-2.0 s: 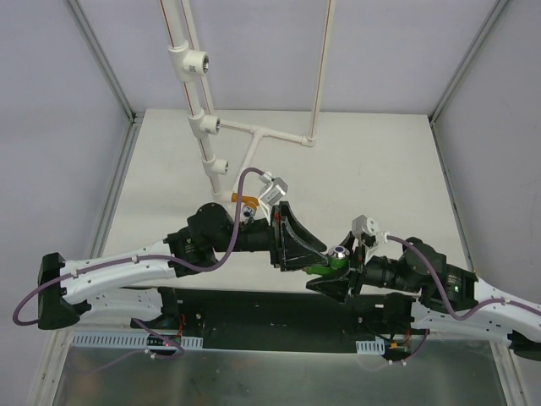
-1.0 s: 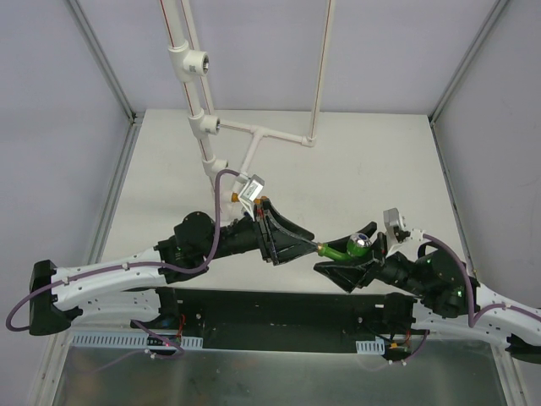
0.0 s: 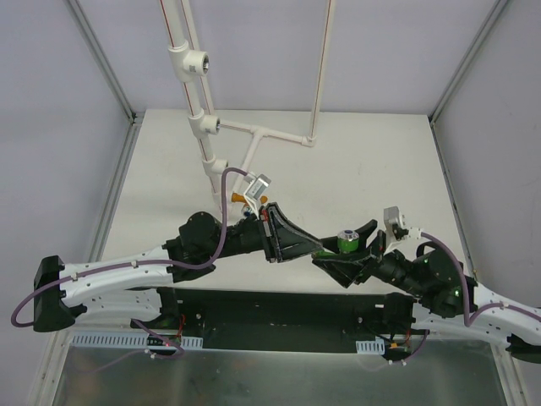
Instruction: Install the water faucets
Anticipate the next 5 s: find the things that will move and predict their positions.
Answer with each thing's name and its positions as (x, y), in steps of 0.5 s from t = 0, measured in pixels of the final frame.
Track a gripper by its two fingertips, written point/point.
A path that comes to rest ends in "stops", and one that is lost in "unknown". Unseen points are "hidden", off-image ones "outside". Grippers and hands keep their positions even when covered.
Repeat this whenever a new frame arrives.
green faucet: (340, 249) (358, 237) (372, 223) (361, 232) (349, 248) (344, 251) (351, 242) (359, 235) (354, 230) (348, 245) (336, 244)
robot's left gripper: (322, 241)/(322, 244) (317, 238)/(318, 248) (298, 219)/(307, 256) (314, 219)/(320, 256) (285, 207)/(293, 219) (311, 229)/(316, 226) (319, 231)/(322, 228) (311, 227)/(315, 241) (309, 222)/(314, 243) (302, 227)/(305, 224) (318, 235)/(320, 228)
robot's right gripper: (313, 258)/(317, 241) (328, 238)/(332, 226) (339, 218)/(341, 220) (322, 235)/(326, 234) (316, 257)/(323, 240) (321, 258)/(327, 236) (317, 249)/(326, 228) (327, 241)/(333, 223) (321, 233)/(326, 221) (318, 253)/(325, 232) (309, 249)/(318, 227)

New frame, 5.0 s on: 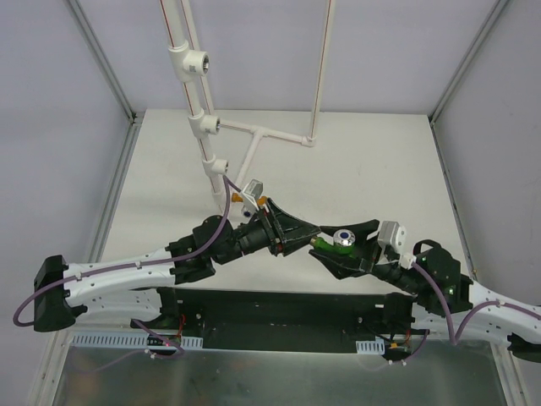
green faucet: (336, 244) (340, 240) (343, 238) (340, 236) (327, 221) (328, 220) (327, 217) (330, 214) (335, 212) (332, 222) (322, 241)
robot's left gripper: (317, 235)/(319, 228) (325, 235)/(326, 231) (328, 236)/(328, 233) (323, 234)/(323, 231) (308, 218)/(308, 215) (310, 217)/(310, 214) (312, 214)/(312, 211) (316, 211)/(316, 207) (319, 214)/(319, 211) (320, 226)/(321, 224) (307, 216)/(307, 216)
robot's right gripper: (309, 249)/(318, 228) (311, 242)/(322, 221) (313, 239)/(324, 219) (312, 247)/(327, 220) (311, 241)/(328, 216) (300, 234)/(318, 211) (306, 220)/(311, 214) (305, 222)/(316, 210) (304, 227)/(324, 204) (306, 234)/(327, 208) (318, 250)/(335, 220)

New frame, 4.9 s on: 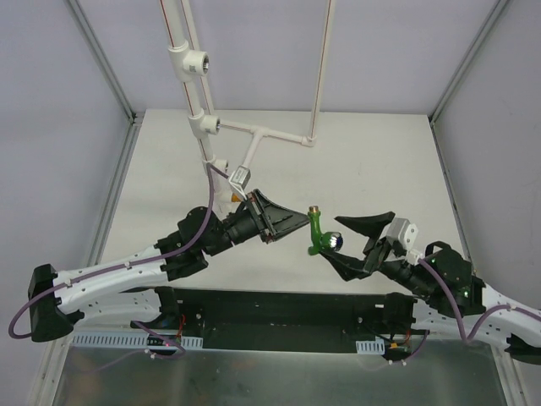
green faucet: (321, 236) (337, 252) (366, 235) (367, 234) (361, 232) (347, 228) (338, 228) (330, 228) (329, 228) (328, 230) (333, 231)
robot's left gripper: (308, 218)/(309, 217) (306, 220)/(306, 219) (286, 232)/(299, 224) (291, 241)/(305, 233) (295, 241)/(308, 233) (291, 237)/(305, 228) (295, 223)/(309, 215) (308, 225)/(323, 219) (315, 219)/(318, 218) (316, 222)/(320, 220) (312, 219)/(314, 218)
robot's right gripper: (318, 248)/(335, 218) (312, 243)/(331, 218) (365, 206)/(387, 218) (359, 222)/(380, 236) (367, 226)/(380, 232) (347, 213)/(358, 220) (339, 212)/(348, 220) (330, 212)/(340, 220) (329, 213)/(338, 221) (329, 212)/(345, 220) (321, 241)/(332, 229)

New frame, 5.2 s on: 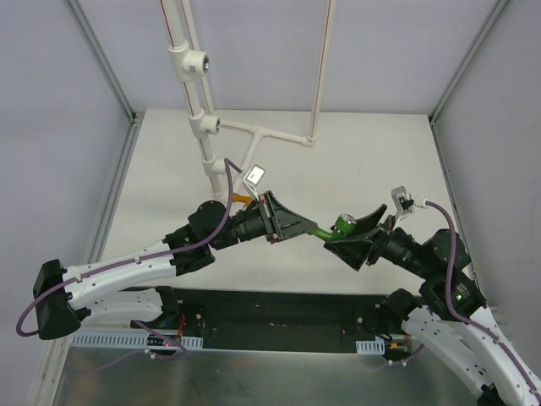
green faucet: (336, 231) (343, 226) (350, 221) (355, 217) (354, 218) (351, 221) (349, 220) (349, 219) (350, 217) stops
robot's left gripper: (314, 224)/(316, 223) (325, 219)/(327, 218) (330, 211)/(331, 211) (335, 205)/(336, 206) (335, 205)/(336, 205) (329, 212)/(330, 212) (329, 213)/(330, 213) (329, 212)/(329, 212) (328, 221)/(333, 220) (309, 209)/(324, 202) (316, 209)/(330, 196)
robot's right gripper: (324, 241)/(332, 226) (323, 239)/(329, 225) (321, 238)/(327, 226) (321, 235)/(324, 229) (322, 233)/(324, 229) (321, 239)/(323, 235) (323, 233)/(326, 224) (323, 229)/(326, 224) (326, 226)/(329, 222) (328, 226)/(332, 222) (328, 222)/(333, 219)

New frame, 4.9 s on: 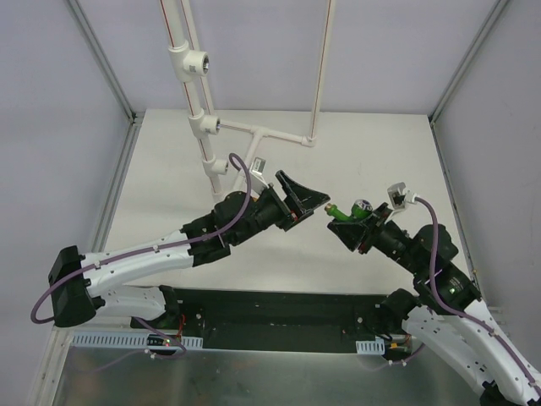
green faucet: (351, 214) (344, 214) (345, 216) (346, 215) (343, 207) (344, 207) (344, 209) (339, 205) (328, 195) (304, 205) (271, 228)
white pipe frame with threaded sockets: (230, 117) (230, 117) (230, 117) (230, 117) (230, 117) (230, 117) (230, 117) (231, 118) (234, 121) (230, 126) (223, 133)
orange faucet: (249, 204) hidden hidden hidden (249, 204) (249, 204) (249, 204) (251, 206) (255, 212) (254, 228) (251, 250)
robot's left gripper: (314, 208)/(328, 196) (326, 203)/(339, 190) (327, 203)/(340, 190) (274, 231)/(292, 238) (188, 187)/(218, 199) (184, 156)/(218, 169) (186, 133)/(216, 142) (218, 129)/(226, 134) (226, 137)/(233, 143) (225, 162)/(232, 171) (222, 193)/(226, 203)
robot's right gripper: (329, 223)/(334, 219) (323, 224)/(329, 221) (319, 226)/(325, 222) (332, 223)/(339, 220) (327, 217)/(335, 215) (327, 218)/(335, 216) (326, 220)/(334, 218) (323, 214)/(330, 211) (318, 197)/(326, 195) (282, 226)/(287, 217) (264, 228)/(267, 217)

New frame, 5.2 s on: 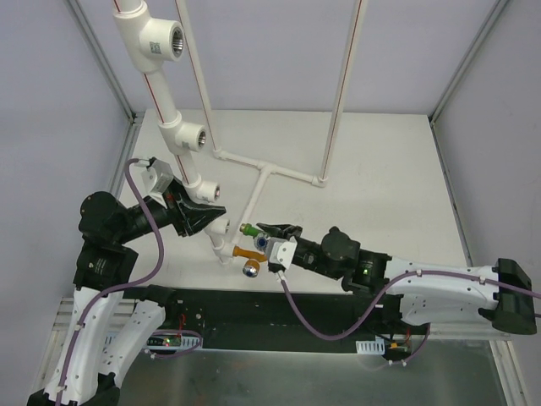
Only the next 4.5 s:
green faucet: (258, 238) (250, 239) (246, 239) stops
robot's right gripper: (254, 235)/(257, 225) (246, 236)/(249, 226) (242, 235)/(244, 225) stops

